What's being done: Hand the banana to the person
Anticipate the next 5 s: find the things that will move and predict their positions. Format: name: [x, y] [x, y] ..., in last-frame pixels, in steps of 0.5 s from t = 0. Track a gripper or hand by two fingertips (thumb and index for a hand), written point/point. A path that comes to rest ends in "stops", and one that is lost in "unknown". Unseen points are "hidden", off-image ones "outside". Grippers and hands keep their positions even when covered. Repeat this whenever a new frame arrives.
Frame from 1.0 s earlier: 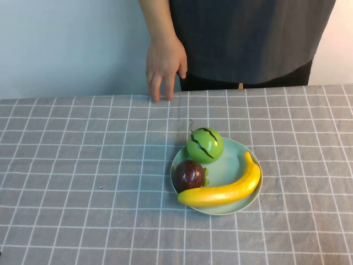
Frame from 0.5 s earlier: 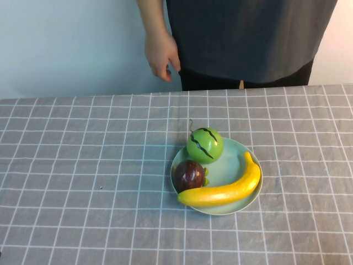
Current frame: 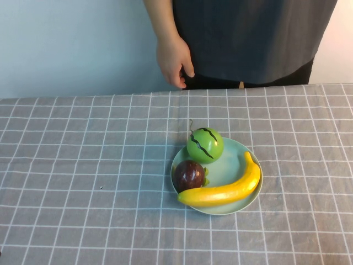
yellow banana: [224, 191] [224, 191] [224, 191] [224, 191] [224, 191] [224, 191] [224, 191] [224, 191] [232, 183] [245, 171] [300, 120]
light green plate: [216, 176] [216, 176] [216, 176] [216, 176] [216, 176] [216, 176] [216, 176] [216, 176] [220, 176] [226, 175] [226, 174]
dark purple mangosteen: [190, 176] [190, 176] [190, 176] [190, 176] [190, 176] [190, 176] [189, 176] [188, 176] [197, 169] [213, 157] [213, 156]
small green striped watermelon: [205, 145] [205, 145] [205, 145] [205, 145] [205, 145] [205, 145] [205, 145] [205, 145] [222, 149] [251, 156] [222, 182]
person's hand: [191, 76]/[183, 87] [180, 75]/[172, 86] [182, 75]/[174, 86] [184, 75]/[176, 85] [184, 75]/[176, 86] [184, 76]/[176, 87] [184, 77]/[176, 88] [185, 81]/[178, 89] [165, 92]/[170, 106] [130, 108]/[155, 133] [120, 121]/[157, 157]
robot's right gripper: outside outside outside outside [294, 193]/[295, 192] [235, 211]/[235, 183] [220, 201]/[218, 176] [222, 206]/[220, 182] [222, 211]/[221, 187] [232, 196]/[233, 183] [293, 146]/[300, 130]

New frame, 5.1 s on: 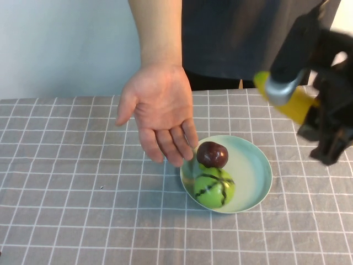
yellow banana: [313, 108] [270, 45] [237, 66] [204, 87] [171, 108] [165, 105] [159, 102] [158, 101] [160, 102] [163, 108] [163, 109]
small green striped watermelon: [213, 188] [204, 180] [218, 182] [232, 184] [247, 186] [239, 188] [232, 190] [225, 191] [223, 190] stops
person's hand: [119, 124]/[159, 161] [138, 125]/[178, 160] [139, 119]/[176, 155] [140, 114]/[174, 151] [141, 108]/[173, 146] [145, 105]/[164, 138] [149, 103]/[156, 130] [149, 102]/[154, 129] [150, 102]/[157, 134] [162, 104]/[160, 140] [163, 107]/[160, 141]
robot's right gripper: [306, 135]/[315, 118] [243, 70]/[252, 50] [176, 116]/[180, 98] [174, 130]/[180, 93] [221, 90]/[231, 70] [297, 93]/[297, 93] outside outside outside outside outside

